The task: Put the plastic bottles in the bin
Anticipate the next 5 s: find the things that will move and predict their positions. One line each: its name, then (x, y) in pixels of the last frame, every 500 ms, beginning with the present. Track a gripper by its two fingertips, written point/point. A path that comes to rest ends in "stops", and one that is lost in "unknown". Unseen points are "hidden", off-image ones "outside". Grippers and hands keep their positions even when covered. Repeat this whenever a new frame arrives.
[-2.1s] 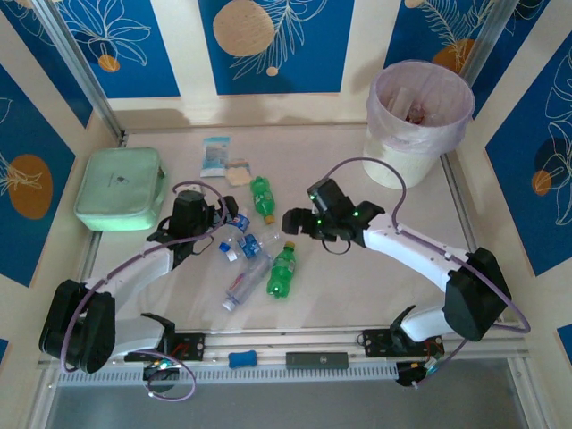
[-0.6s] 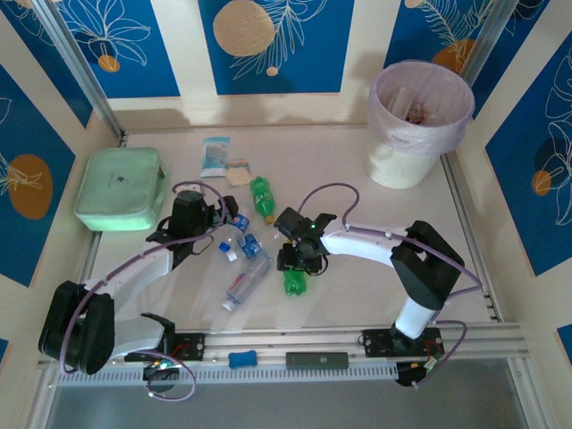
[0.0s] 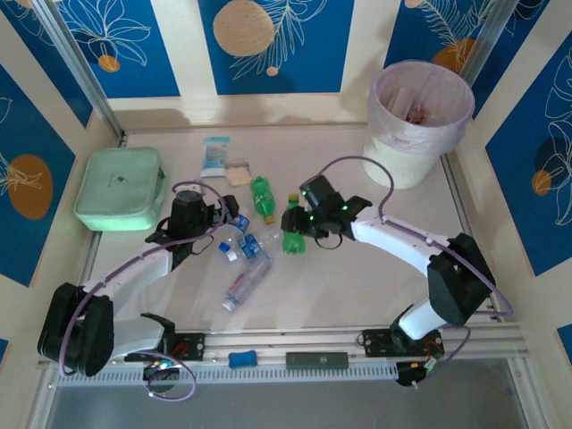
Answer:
green bottle with yellow cap: (294, 225) (337, 120) (396, 77) (414, 85) hidden hidden hidden (420, 114) stops
clear bottle with white cap: (248, 281) (248, 281) (248, 281) (248, 281) (248, 281) (248, 281) (248, 281) (248, 280) (250, 280) (257, 278) (276, 230)
robot's left gripper: (205, 211)/(231, 201) (215, 210)/(240, 202) (220, 207)/(246, 201) (221, 206)/(247, 201) (221, 206)/(247, 201) (223, 205)/(251, 201) (222, 228)/(250, 230) (223, 273)/(251, 282) (233, 287)/(252, 297) (245, 288)/(256, 295) (272, 245)/(284, 249)
robot's right gripper: (288, 225)/(303, 228) (330, 121)/(344, 125) (395, 71)/(409, 77) (409, 87)/(423, 94) (404, 85)/(428, 97) (363, 98)/(393, 106) (296, 164)/(323, 168) (297, 163)/(323, 170) (303, 159)/(328, 168) (311, 161)/(336, 171) (308, 155)/(328, 166)

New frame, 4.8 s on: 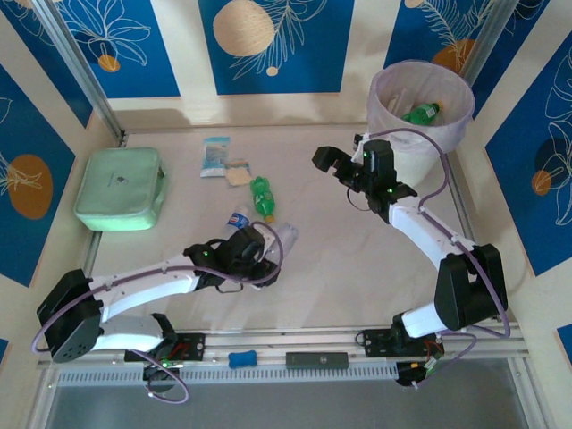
clear bottle with white cap: (275, 254) (276, 193) (285, 186) (316, 163) (348, 140) (379, 114) (410, 84) hidden hidden hidden (393, 92)
robot's left gripper: (263, 264)/(275, 271) (271, 209)/(283, 210) (282, 200)/(293, 202) (280, 201)/(299, 206) (245, 195)/(271, 194) (222, 209)/(249, 202) (220, 211)/(247, 204) (210, 216)/(238, 208) (205, 216)/(234, 209) (209, 215)/(239, 212) (226, 224)/(254, 225)
robot's right gripper: (316, 155)/(338, 168) (294, 162)/(311, 168) (281, 167)/(294, 171) (283, 166)/(291, 168) (326, 143)/(335, 147) (404, 60)/(416, 64) (430, 48)/(442, 54) (410, 67)/(426, 78) (404, 49)/(430, 62) (313, 107)/(345, 106) (282, 165)/(309, 170)

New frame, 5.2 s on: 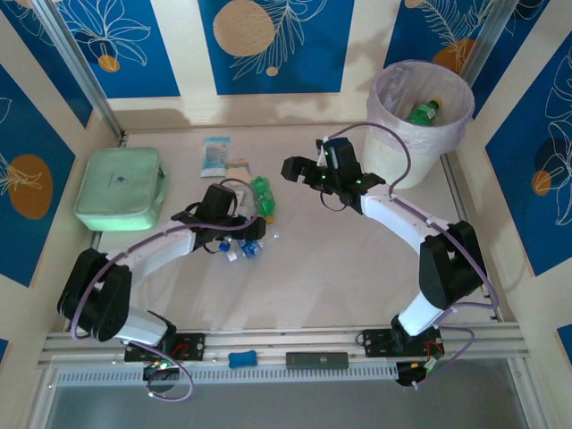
blue-label bottle with white cap: (255, 244) (258, 246) (261, 248) (265, 249) (268, 227) (268, 198) (271, 195) (281, 184) (344, 101) (400, 79) (415, 96)
green bottle with yellow cap: (263, 198) (267, 197) (272, 196) stops
robot's left gripper: (234, 225)/(261, 228) (249, 238)/(275, 245) (251, 250)/(274, 258) (257, 256)/(270, 260) (260, 231)/(273, 234) (263, 201)/(275, 202) (267, 199)/(278, 200) (248, 196)/(274, 196) (215, 211)/(242, 202) (219, 216)/(245, 206) (221, 218)/(245, 207)
robot's right gripper: (287, 168)/(313, 176) (291, 163)/(316, 172) (292, 163)/(317, 172) (294, 162)/(319, 171) (289, 159)/(309, 168) (267, 167)/(280, 172) (261, 177)/(270, 180) (272, 164)/(282, 167) (332, 84)/(348, 86) (402, 45)/(422, 49) (410, 81)/(428, 86)

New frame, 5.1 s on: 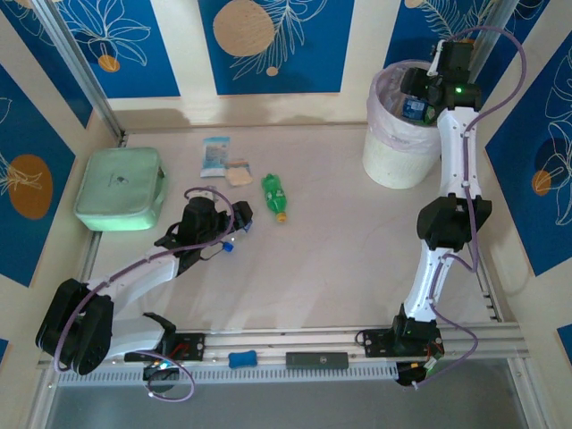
blue-label bottle with white cap: (416, 100) hidden (423, 111) (423, 111) (423, 111) (423, 111) (423, 111) (423, 111) (423, 111) hidden hidden
green bottle with yellow cap: (274, 197) (274, 197) (274, 197) (274, 197) (274, 197) (275, 196) (275, 187) (286, 141) (347, 83) (396, 55) (394, 88)
robot's left gripper: (221, 218)/(245, 207) (214, 216)/(239, 206) (192, 210)/(216, 195) (185, 219)/(207, 202) (187, 220)/(208, 203) (189, 220)/(209, 203) (189, 221)/(209, 203) (198, 218)/(217, 202) (217, 213)/(239, 202) (225, 213)/(250, 206) (228, 212)/(253, 205)
robot's right gripper: (410, 82)/(431, 88) (395, 76)/(426, 83) (307, 119)/(336, 116) (276, 176)/(300, 176) (261, 188)/(286, 182) (267, 199)/(285, 192) (267, 195)/(279, 191) (276, 137)/(289, 134) (338, 81)/(356, 78) (389, 52)/(408, 51) (388, 87)/(409, 86)

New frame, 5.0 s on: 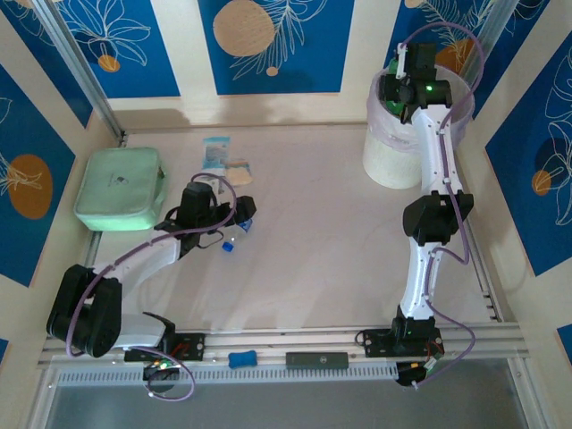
green bottle with yellow cap: (394, 88) (408, 99) (412, 102) stops
small Pepsi bottle with blue cap: (239, 228) (239, 228) (239, 228) (239, 228) (239, 228) (241, 226) (248, 213) (255, 194) (260, 190) (265, 186) (292, 173)
robot's left gripper: (228, 212)/(253, 205) (223, 208)/(248, 200) (218, 212)/(245, 205) (217, 228)/(245, 226) (226, 231)/(248, 231) (235, 232)/(248, 233) (237, 216)/(250, 216) (249, 200)/(260, 201) (255, 193)/(265, 194) (252, 193)/(269, 195) (230, 197)/(254, 194)
robot's right gripper: (388, 87)/(409, 86) (358, 84)/(395, 79) (286, 149)/(316, 143) (278, 170)/(304, 175) (275, 168)/(300, 176) (279, 169)/(302, 179) (278, 163)/(300, 172) (265, 157)/(283, 164) (256, 164)/(272, 169) (258, 165)/(268, 168) (291, 152)/(303, 155)

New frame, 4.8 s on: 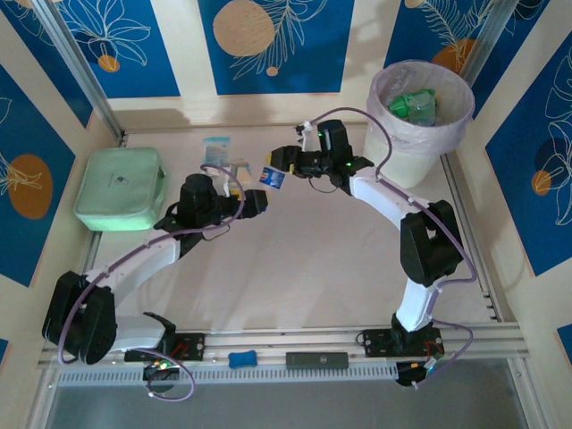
small Pepsi bottle with blue cap: (270, 182) (335, 134) (389, 82) (403, 75) (400, 85) (399, 91) stops
robot's left gripper: (244, 194)/(267, 194) (216, 210)/(239, 200) (218, 212)/(240, 201) (220, 213)/(243, 203) (219, 214)/(242, 204) (212, 214)/(237, 205) (187, 198)/(217, 190) (160, 194)/(194, 190) (160, 204)/(191, 203) (163, 205)/(195, 206) (168, 205)/(199, 206)
robot's right gripper: (269, 160)/(280, 164) (334, 113)/(348, 116) (398, 56)/(419, 59) (412, 39)/(432, 43) (408, 67)/(428, 77) (413, 65)/(443, 79) (355, 152)/(387, 153) (359, 196)/(390, 198) (366, 198)/(396, 200) stops

